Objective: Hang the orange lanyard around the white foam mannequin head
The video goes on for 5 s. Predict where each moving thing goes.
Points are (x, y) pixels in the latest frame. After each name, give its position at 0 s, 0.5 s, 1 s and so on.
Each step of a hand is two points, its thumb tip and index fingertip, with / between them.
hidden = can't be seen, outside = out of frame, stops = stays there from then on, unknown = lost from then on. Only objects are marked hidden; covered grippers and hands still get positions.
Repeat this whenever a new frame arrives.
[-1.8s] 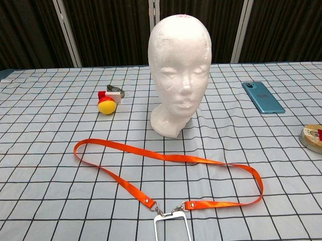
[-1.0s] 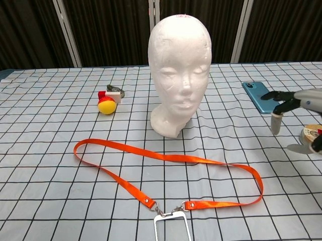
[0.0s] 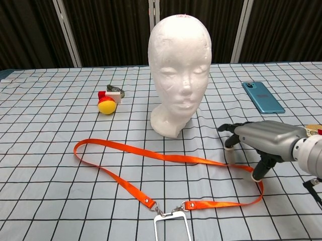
orange lanyard with badge holder: (170, 182) (170, 182) (170, 181) (170, 180) (171, 180) (172, 181) (172, 180) (171, 175) (170, 155) (173, 111) (178, 79)
left robot hand: outside outside outside (82, 129)/(94, 116) (95, 139)/(105, 129) (101, 145)/(107, 141) (103, 144)/(105, 141) (96, 128)/(99, 126) (96, 87)/(99, 85) (100, 44)/(102, 41) (106, 16)/(107, 12)
right robot hand: (238, 172)/(231, 165) (232, 169)/(230, 164) (230, 161)/(230, 159) (235, 157)/(235, 155) (240, 157)/(240, 154) (243, 157)/(243, 154) (244, 158)/(244, 155) (245, 149)/(244, 146) (244, 98)/(244, 95) (246, 35)/(246, 31) outside

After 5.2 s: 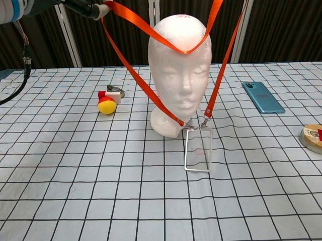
orange lanyard with badge holder: (180, 73) (176, 63) (181, 73) (179, 102) (179, 113) (179, 113) (179, 113) (179, 114) (180, 119) (180, 122) (180, 122)
left robot hand: (108, 8)/(109, 3) (114, 7)/(114, 2) (117, 30)/(112, 5) (98, 35)/(91, 1) (39, 43)/(30, 0) outside outside outside outside outside outside
right robot hand: outside outside outside outside outside (318, 73)/(272, 73) (252, 112)/(218, 113) (250, 122)/(220, 127) (253, 139)/(222, 148) (263, 170)/(227, 184) (257, 140)/(220, 153)

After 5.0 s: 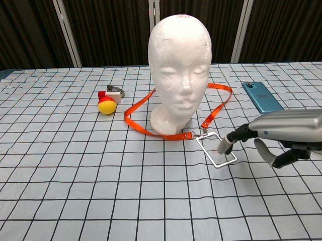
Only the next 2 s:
orange lanyard with badge holder: (180, 122) (180, 122) (183, 129) (187, 142) (190, 150)
right robot hand: (257, 140)/(220, 153) (246, 146)/(214, 155) (255, 169)/(220, 181) (263, 189)/(223, 204) (268, 197)/(223, 212)

